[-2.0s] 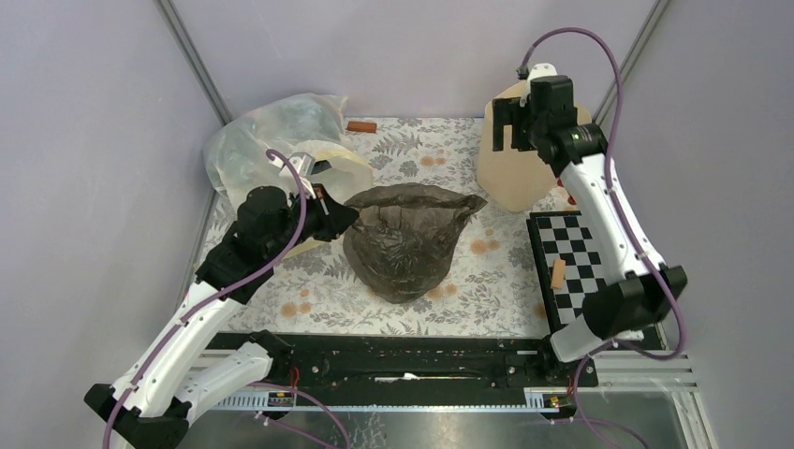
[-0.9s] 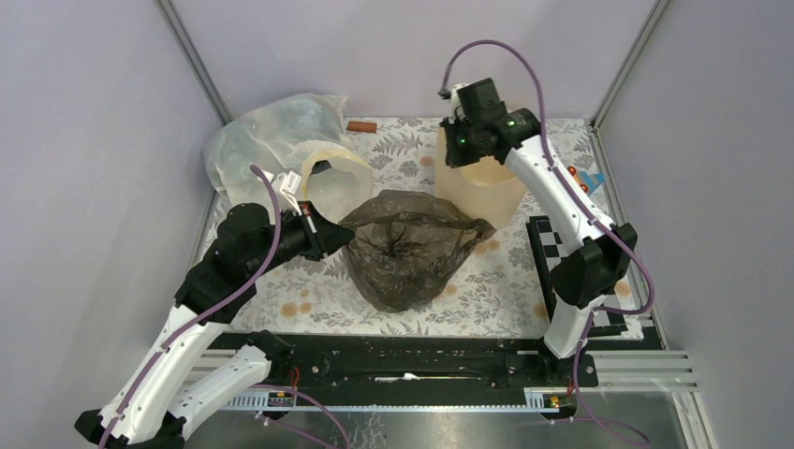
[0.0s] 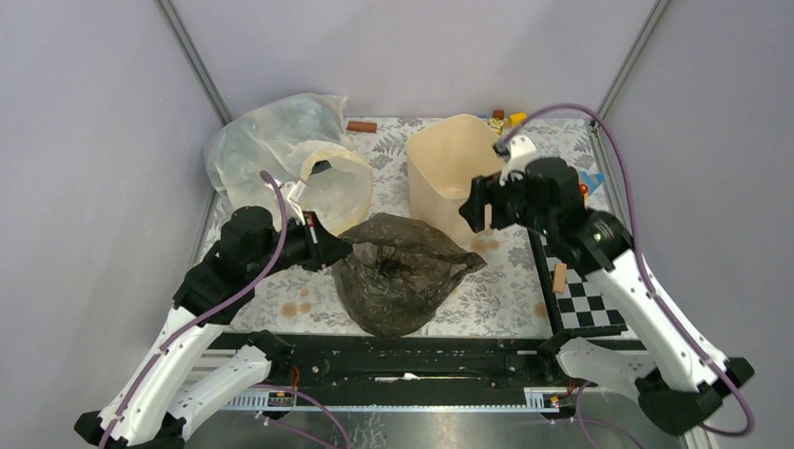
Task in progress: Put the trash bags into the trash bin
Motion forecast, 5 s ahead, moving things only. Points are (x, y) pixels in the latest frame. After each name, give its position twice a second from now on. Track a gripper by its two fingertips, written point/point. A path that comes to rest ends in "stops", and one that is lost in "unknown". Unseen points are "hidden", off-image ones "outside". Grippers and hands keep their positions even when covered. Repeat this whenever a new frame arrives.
dark brown trash bag: (398, 272) (394, 273) (391, 275) (390, 276) (390, 277) (388, 277) (387, 276) (394, 233) (434, 164) (460, 139) (458, 114)
robot's left gripper: (352, 246)/(352, 246) (347, 247)/(347, 247) (345, 251)/(345, 251) (344, 252)/(344, 252) (344, 252)/(344, 252) (343, 252)/(343, 252) (342, 251)/(342, 251) (324, 213)/(324, 213) (346, 134)/(346, 134) (395, 73)/(395, 73) (399, 56)/(399, 56)
robot's right gripper: (460, 208)/(488, 198) (465, 256)/(489, 252) (458, 257)/(480, 259) (466, 256)/(488, 262) (465, 265)/(477, 269) (461, 267)/(469, 270) (458, 269)/(458, 269) (476, 210)/(476, 210) (520, 105)/(520, 105) (545, 78)/(545, 78) (547, 94)/(547, 94)

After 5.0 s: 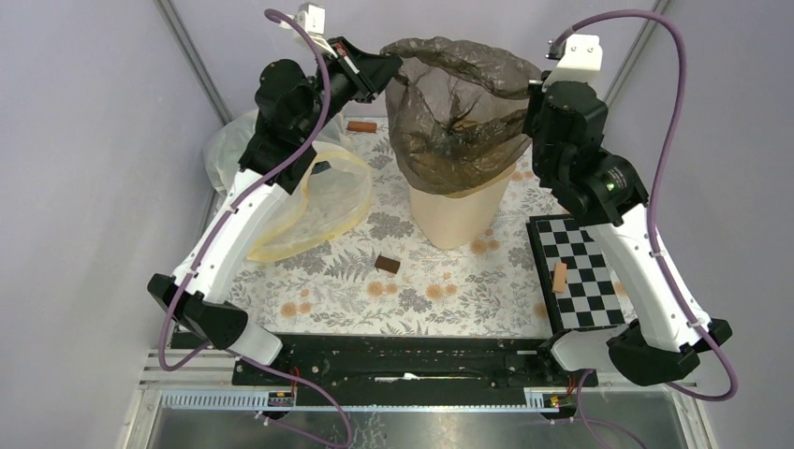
dark brown trash bag: (458, 112) (465, 130) (465, 130) (460, 129) (453, 133) (449, 143) (452, 144) (460, 141) (461, 143) (458, 144) (467, 136)
robot's left gripper: (400, 58)/(400, 58) (414, 68)/(414, 68) (410, 63)/(410, 63) (416, 65)/(416, 65) (404, 62)/(404, 62) (408, 90)/(408, 90) (409, 99)/(409, 99) (405, 95)/(405, 95) (404, 96)/(404, 96) (401, 99)/(401, 99) (385, 110)/(385, 110)
robot's right gripper: (547, 96)/(547, 96) (543, 80)/(574, 79) (448, 124)/(448, 124) (447, 149)/(447, 149) (459, 179)/(459, 179) (470, 189)/(470, 189) (498, 133)/(506, 131) (526, 119)/(574, 118) (524, 100)/(573, 96) (534, 122)/(558, 120) (588, 114)/(590, 114)

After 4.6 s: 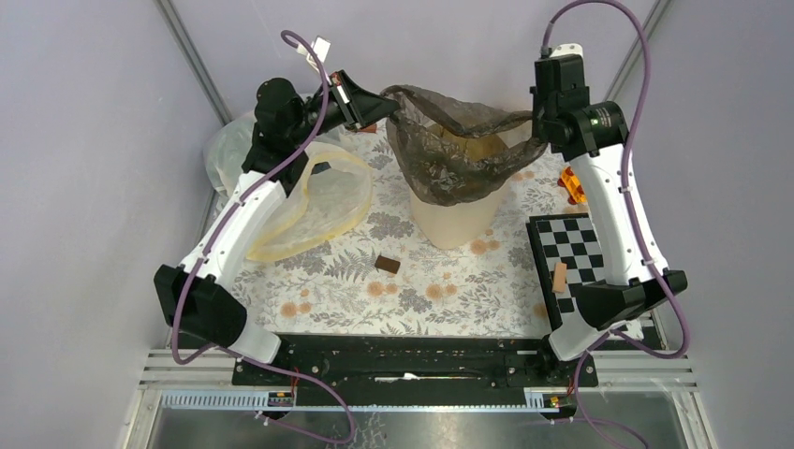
robot's left gripper: (398, 102)/(398, 102) (386, 111)/(386, 111) (388, 115)/(388, 115) (393, 111)/(393, 111) (396, 106)/(396, 106) (397, 106)/(397, 106) (398, 108)/(398, 108) (399, 108)/(399, 108) (401, 108)/(401, 108) (415, 105)/(415, 105) (410, 122)/(410, 122)
robot's right gripper: (550, 125)/(555, 125) (581, 110)/(597, 113) (545, 102)/(588, 107) (499, 97)/(512, 95) (452, 159)/(455, 158) (462, 135)/(495, 120) (432, 170)/(459, 142) (432, 185)/(454, 164) (457, 163)/(457, 163) (477, 137)/(477, 137) (451, 171)/(453, 170)

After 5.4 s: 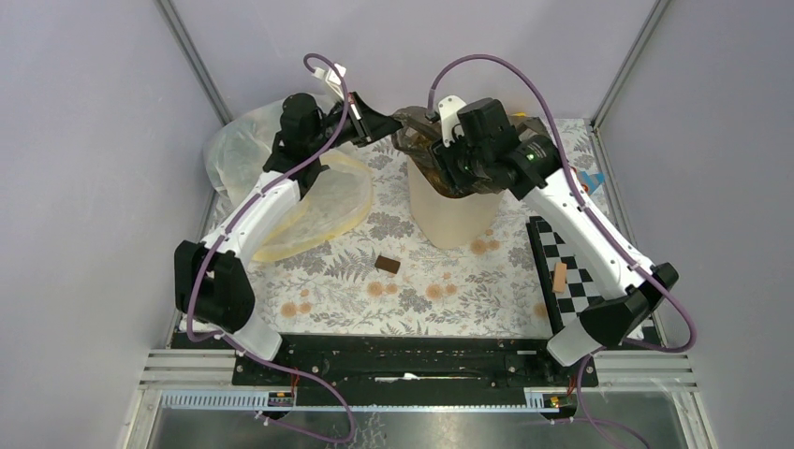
dark brown trash bag: (466, 149) (462, 150) (464, 155) (460, 154) (455, 155) (454, 157) (453, 158) (454, 160) (459, 159) (458, 159) (452, 159)
robot's left gripper: (400, 123)/(400, 123) (393, 132)/(393, 132) (393, 139)/(393, 139) (396, 136)/(396, 136) (395, 149)/(395, 149) (396, 151)/(396, 151) (397, 154)/(399, 153) (392, 149)/(399, 146) (394, 145)/(394, 145) (398, 152)/(398, 152) (411, 149)/(411, 149)
robot's right gripper: (441, 178)/(456, 167) (434, 209)/(454, 192) (432, 225)/(459, 208) (423, 181)/(450, 165) (440, 201)/(456, 191) (446, 224)/(458, 218) (449, 222)/(478, 210) (473, 184)/(511, 177) (517, 166)/(548, 167) (518, 164)/(539, 169) (505, 157)/(516, 159)

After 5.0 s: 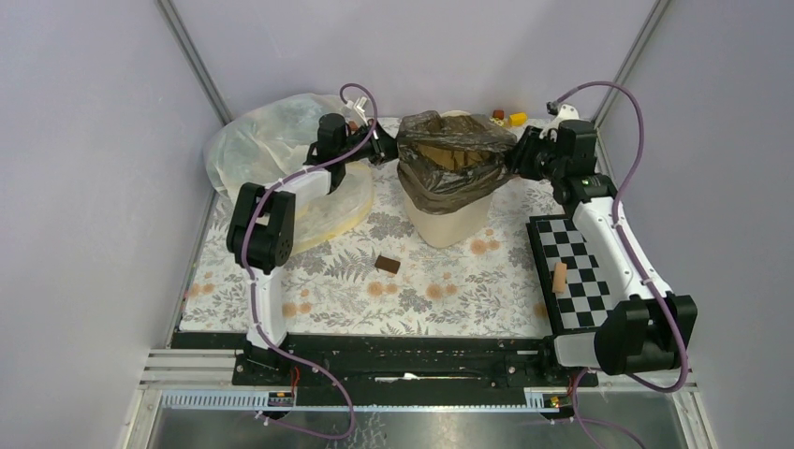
dark brown trash bag: (452, 159) (439, 177) (437, 180) (439, 179) (440, 180) (440, 180) (441, 179) (444, 177) (443, 181) stops
beige plastic trash bin: (450, 179) (439, 195) stops
robot's left gripper: (411, 149)/(411, 149) (416, 152)/(416, 152) (415, 156)/(416, 156) (391, 144)/(399, 139) (384, 144)/(394, 139) (387, 148)/(395, 143) (393, 153)/(394, 152) (394, 157)/(394, 157) (393, 162)/(393, 162) (393, 169)/(393, 169) (362, 158)/(376, 152)
robot's right gripper: (503, 158)/(513, 160) (487, 183)/(496, 185) (482, 194)/(495, 197) (499, 171)/(526, 175) (487, 135)/(506, 129) (456, 137)/(470, 128) (458, 147)/(459, 146) (473, 126)/(473, 126) (479, 137)/(479, 137) (473, 162)/(474, 162) (495, 136)/(518, 143)

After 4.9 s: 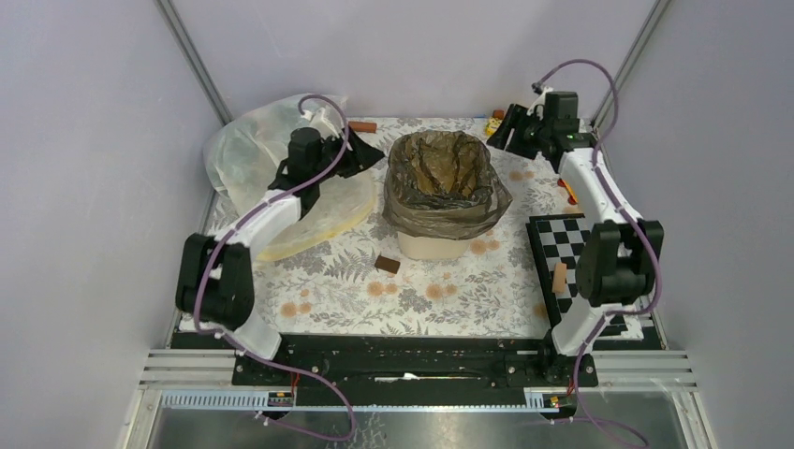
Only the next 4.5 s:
robot's left gripper: (371, 158)/(383, 153) (352, 195)/(368, 185) (374, 224)/(377, 212) (388, 221)/(388, 213) (396, 216)/(396, 216) (393, 220)/(393, 220) (392, 232)/(392, 232) stops
robot's right gripper: (488, 142)/(507, 148) (501, 168)/(525, 179) (501, 175)/(524, 184) (499, 176)/(521, 183) (492, 171)/(509, 172) (442, 172)/(442, 172) (431, 188)/(431, 188) (433, 200)/(433, 200) (436, 214)/(436, 214) (436, 223)/(436, 223)

